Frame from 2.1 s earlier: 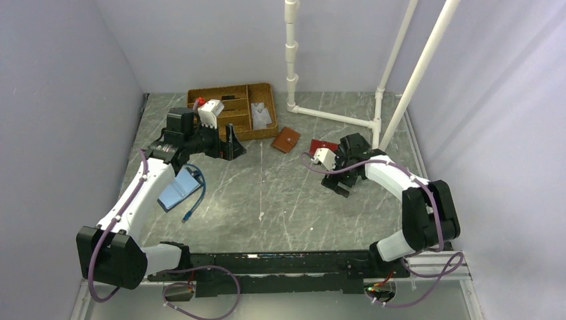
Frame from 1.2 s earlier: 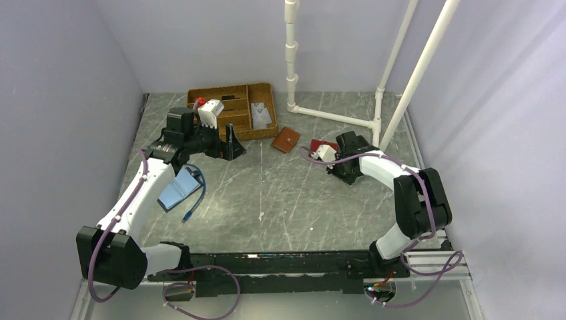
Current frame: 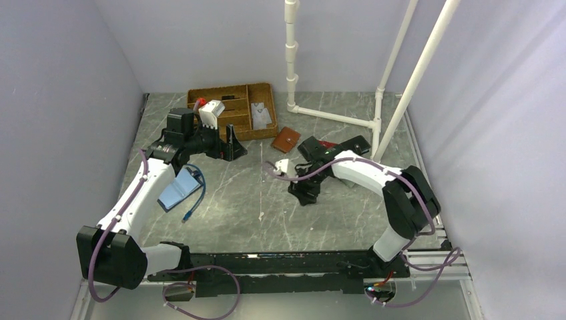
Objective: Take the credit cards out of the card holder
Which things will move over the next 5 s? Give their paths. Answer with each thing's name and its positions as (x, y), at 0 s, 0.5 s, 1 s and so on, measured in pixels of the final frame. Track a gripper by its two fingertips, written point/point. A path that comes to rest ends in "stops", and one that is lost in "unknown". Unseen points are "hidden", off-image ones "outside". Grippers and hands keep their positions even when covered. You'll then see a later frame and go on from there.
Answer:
green card holder: (348, 178) (348, 178) (348, 178) (328, 184) (303, 191) (295, 196) stops
left gripper: (247, 153)/(233, 133) (248, 153)/(233, 133) (248, 153)/(233, 133) (248, 153)/(233, 133) (248, 153)/(233, 133) (248, 153)/(233, 133) (257, 168)/(248, 151) (267, 186)/(267, 173) (277, 205)/(285, 194) stops
right gripper: (290, 190)/(304, 205) (315, 180)/(337, 194) (324, 174)/(345, 185) (311, 180)/(328, 192) (294, 188)/(307, 201) (291, 194)/(302, 211) (295, 194)/(304, 209) (301, 194)/(307, 203) (306, 194)/(309, 197) (300, 185)/(306, 203) (301, 193)/(318, 204)

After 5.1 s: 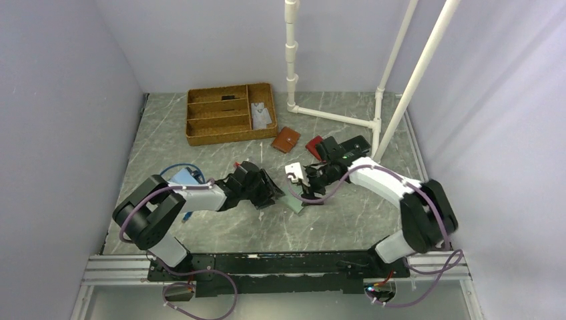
left gripper: (275, 203)/(285, 194) (277, 201)/(284, 194) (279, 198)/(282, 194) (276, 192)/(280, 189) (267, 191)/(276, 186) (264, 194)/(273, 189) (262, 197)/(271, 190) (261, 200)/(271, 190) (267, 213)/(279, 201) (273, 217)/(283, 203) (280, 220)/(286, 203)
right gripper: (302, 195)/(322, 204) (295, 191)/(307, 198) (290, 187)/(303, 193) (300, 180)/(303, 187) (303, 167)/(306, 180) (303, 167)/(301, 182) (303, 167)/(301, 182) (304, 165)/(302, 181) (304, 164)/(302, 180) (301, 166)/(300, 181) (295, 168)/(296, 183)

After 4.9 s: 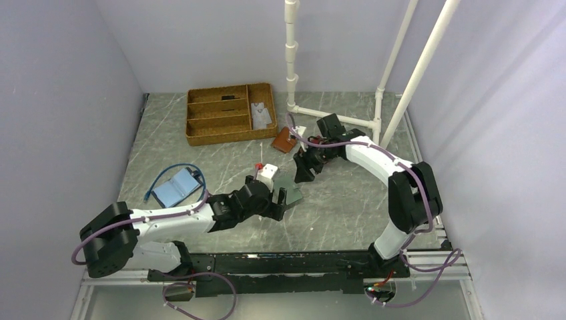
left gripper: (280, 220)/(287, 203) (282, 219)/(286, 203) (282, 216)/(286, 202) (282, 214)/(287, 201) (282, 212)/(287, 201) (282, 209)/(288, 200) (282, 208)/(288, 200) (281, 207)/(286, 199) stops
right gripper: (296, 168)/(296, 183) (286, 172)/(292, 187) (284, 174)/(290, 188) (285, 177)/(290, 188) (286, 179)/(289, 187) (286, 182)/(288, 187) stops

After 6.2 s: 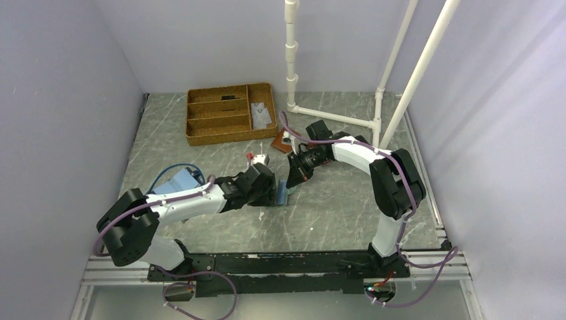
green card holder: (275, 193) (273, 193) (272, 193) (274, 194) (275, 194) (275, 194) (277, 190) (281, 196) (285, 201) stops
left gripper: (275, 205)/(277, 196) (261, 204)/(263, 196) (248, 202)/(249, 195) (263, 205)/(265, 196) (278, 208)/(282, 198) (281, 210)/(286, 200) (267, 201)/(269, 197) (268, 205)/(271, 201) (270, 208)/(273, 204) (269, 208)/(273, 204) (266, 210)/(271, 206)

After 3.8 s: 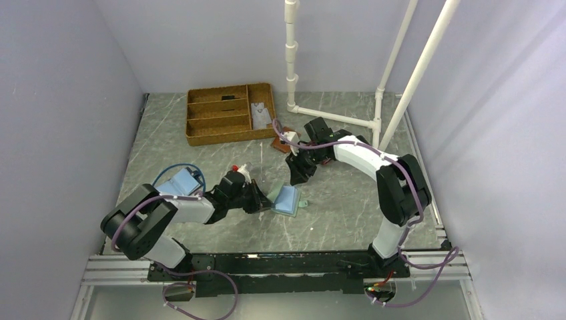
green card holder: (285, 201) (285, 201) (283, 201) (282, 201) (281, 201) (278, 201) (277, 201) (276, 200) (275, 201) stops
right gripper: (290, 175)/(293, 185) (282, 186)/(291, 200) (279, 182)/(287, 190) (279, 191)/(283, 196) (277, 193)/(279, 196) (274, 194)/(276, 197) (274, 194)/(276, 196) (273, 189)/(274, 193) (274, 183)/(279, 194) (265, 190)/(283, 202) (264, 189)/(281, 198)

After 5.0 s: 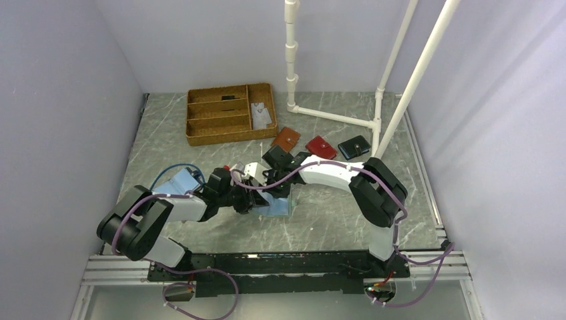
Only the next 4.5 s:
right gripper: (264, 188)/(280, 198) (269, 192)/(276, 199) (270, 192)/(273, 199) (267, 188)/(271, 197) (266, 187)/(269, 196) (266, 183)/(266, 192) (268, 182)/(274, 193) (266, 185)/(279, 197) (268, 190)/(279, 199) (271, 194)/(275, 200)

